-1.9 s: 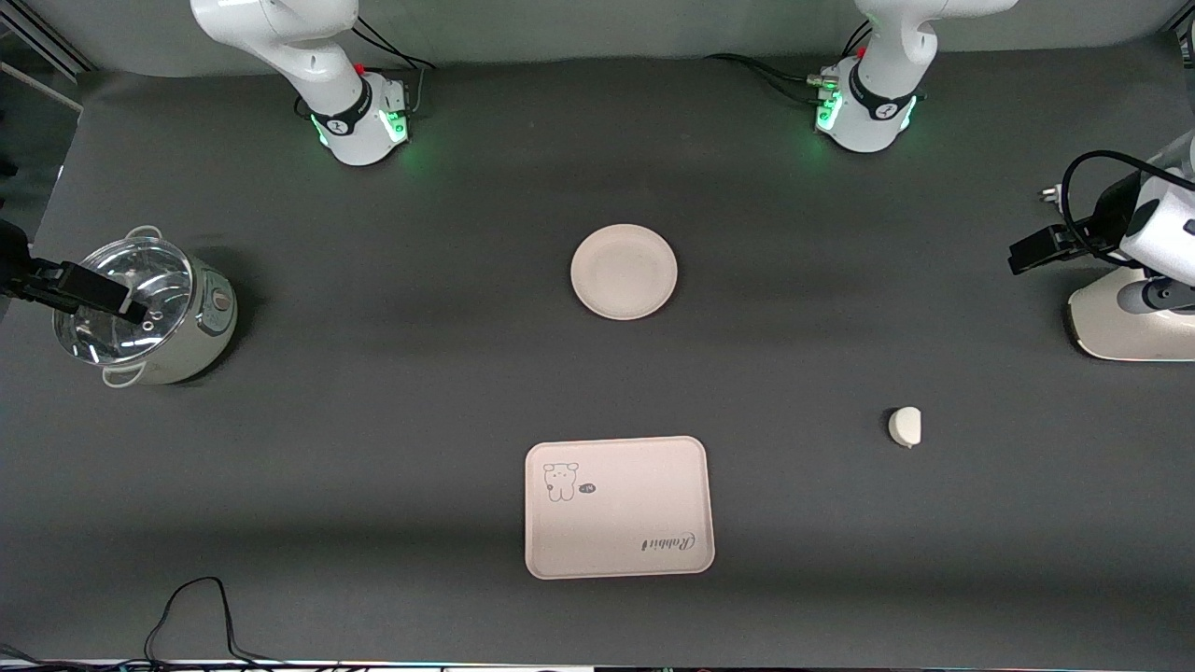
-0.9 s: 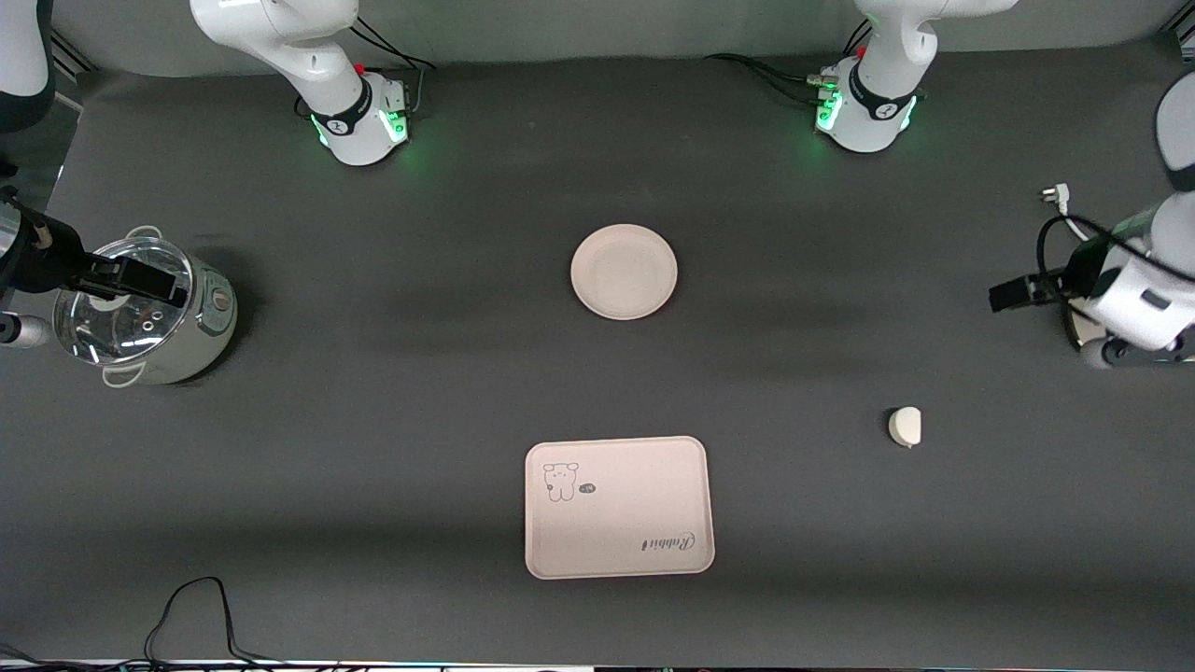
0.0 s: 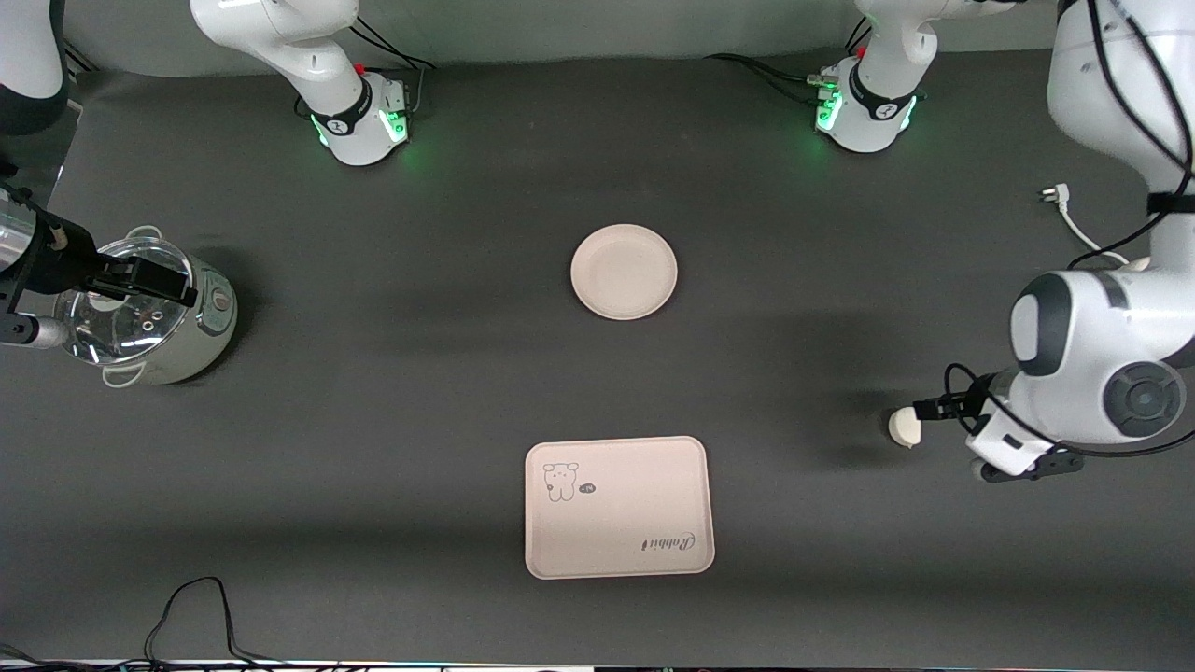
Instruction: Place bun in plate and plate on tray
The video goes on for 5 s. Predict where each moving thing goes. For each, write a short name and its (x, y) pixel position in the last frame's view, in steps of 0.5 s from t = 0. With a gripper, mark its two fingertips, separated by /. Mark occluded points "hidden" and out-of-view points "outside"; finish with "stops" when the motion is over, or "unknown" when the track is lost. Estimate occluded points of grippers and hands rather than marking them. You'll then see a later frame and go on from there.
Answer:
small white bun: (906, 427) (906, 427) (909, 427) (913, 426) (945, 397) (994, 319) (1018, 265) hidden hidden hidden hidden
robot's left gripper: (923, 405)/(981, 396) (889, 422)/(941, 414) (882, 418)/(928, 411) (894, 416)/(910, 413) (928, 390)/(948, 387) (985, 301)/(1009, 297) (956, 231)/(982, 226) (766, 248)/(790, 241) (655, 269)/(676, 263) (622, 274)/(642, 268) (611, 278)/(631, 272)
robot's right gripper: (128, 293)/(191, 299) (140, 296)/(203, 302) (140, 295)/(203, 303) (144, 297)/(205, 307) (150, 303)/(212, 312) (172, 301)/(234, 308) (174, 301)/(236, 307) (176, 300)/(238, 307) (170, 303)/(233, 311) (176, 305)/(239, 312) (180, 310)/(243, 317)

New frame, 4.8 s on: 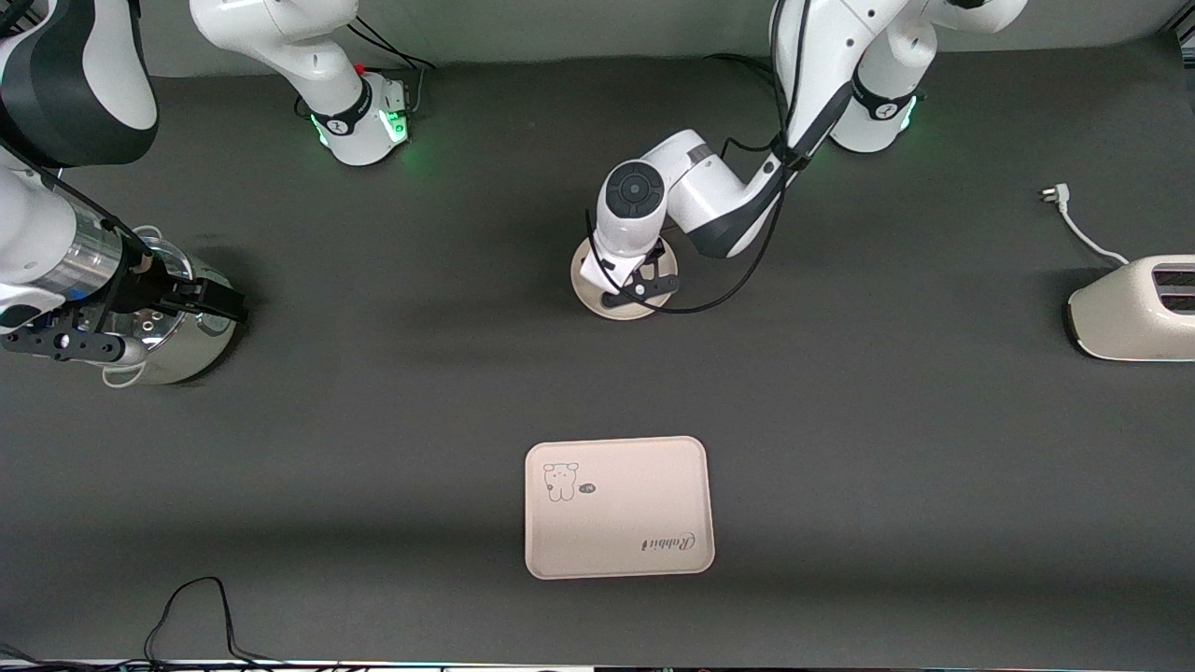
small white bun: hidden hidden hidden (624, 289) (624, 289) (624, 289) (624, 289) (624, 289) (620, 297) (608, 325) (612, 387)
round beige plate: (624, 271) (624, 271) (624, 271) (624, 271) (624, 271) (624, 271) (624, 271) (624, 271) (624, 278) (614, 305) (600, 359)
robot's left gripper: (609, 273)/(629, 268) (611, 279)/(635, 273) (608, 284)/(653, 271) (686, 316)/(739, 299) (801, 347)/(863, 332) (995, 313)/(1065, 297) (1010, 301)/(1083, 288) (1008, 299)/(1082, 286) (1011, 297)/(1085, 284) (1006, 297)/(1081, 285) (1002, 301)/(1076, 289)
robot's right gripper: (179, 309)/(242, 316) (180, 310)/(243, 317) (182, 312)/(244, 319) (182, 314)/(244, 321) (196, 323)/(258, 330) (381, 342)/(433, 339) (507, 300)/(554, 300) (548, 290)/(593, 289) (563, 292)/(579, 292) (563, 295)/(565, 295) (544, 336)/(546, 336)

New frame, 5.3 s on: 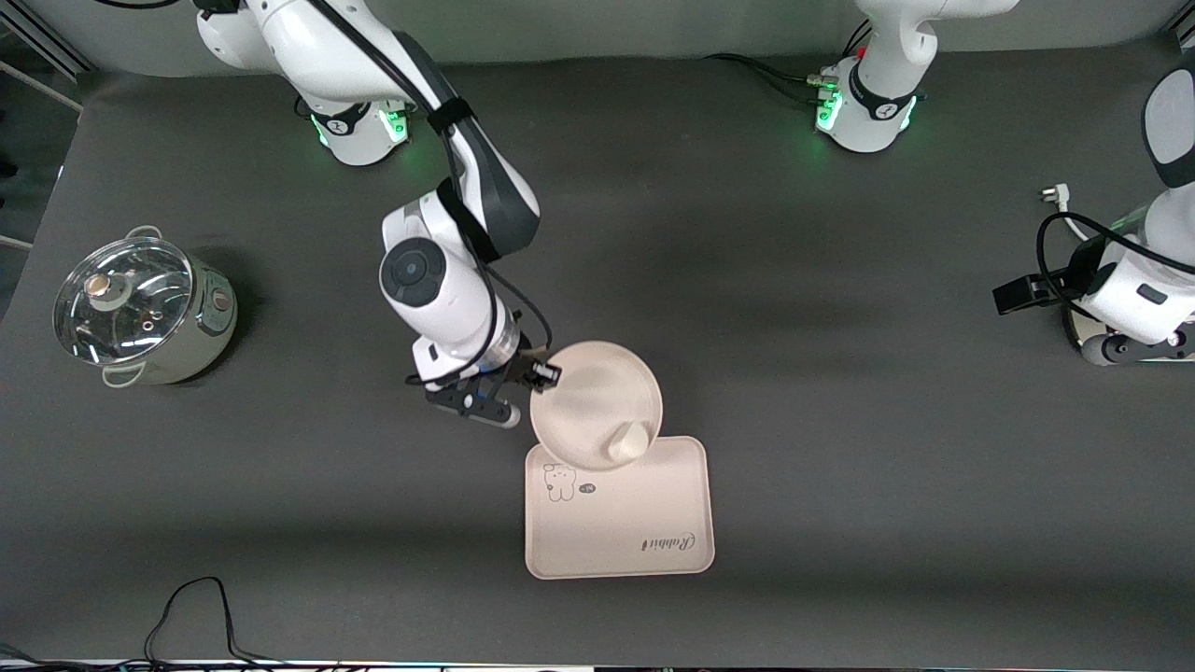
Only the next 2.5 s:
small white bun: (627, 441) (626, 522) (578, 502) (610, 491) (619, 493) (624, 493)
round beige plate: (596, 405) (607, 488) (610, 511) stops
robot's right gripper: (537, 384)/(540, 385) (551, 474)/(554, 475) (545, 493)/(559, 497) (490, 451)/(542, 464) (283, 386)/(345, 393) (154, 307)/(217, 315)

